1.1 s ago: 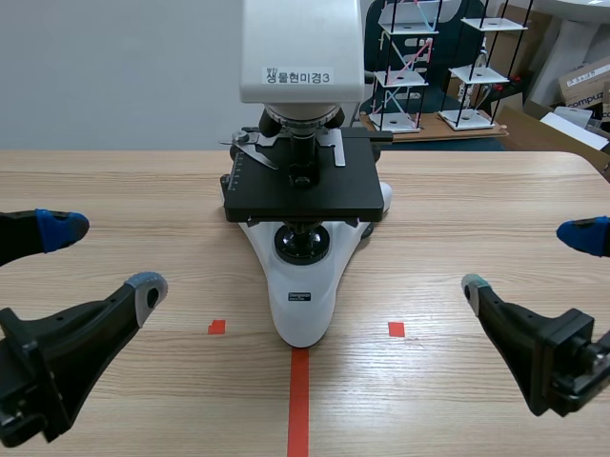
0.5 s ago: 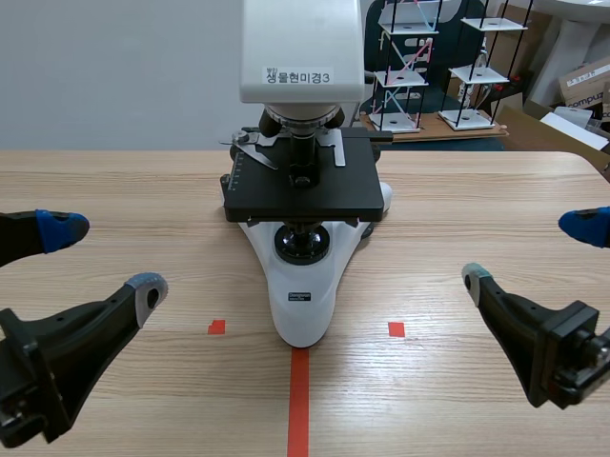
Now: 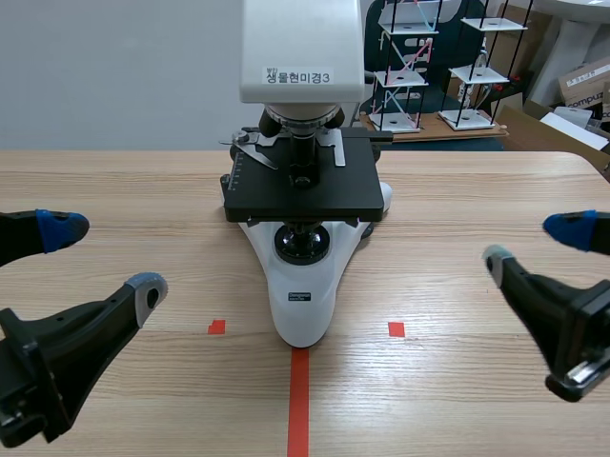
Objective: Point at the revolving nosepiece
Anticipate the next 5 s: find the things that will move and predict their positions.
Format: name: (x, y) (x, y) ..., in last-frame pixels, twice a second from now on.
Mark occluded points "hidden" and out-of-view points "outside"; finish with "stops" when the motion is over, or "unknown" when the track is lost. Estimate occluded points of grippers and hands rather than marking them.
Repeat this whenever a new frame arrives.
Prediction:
robot's right gripper: (537, 248) (543, 154) (501, 135) (449, 113) (427, 89) (417, 94) stops

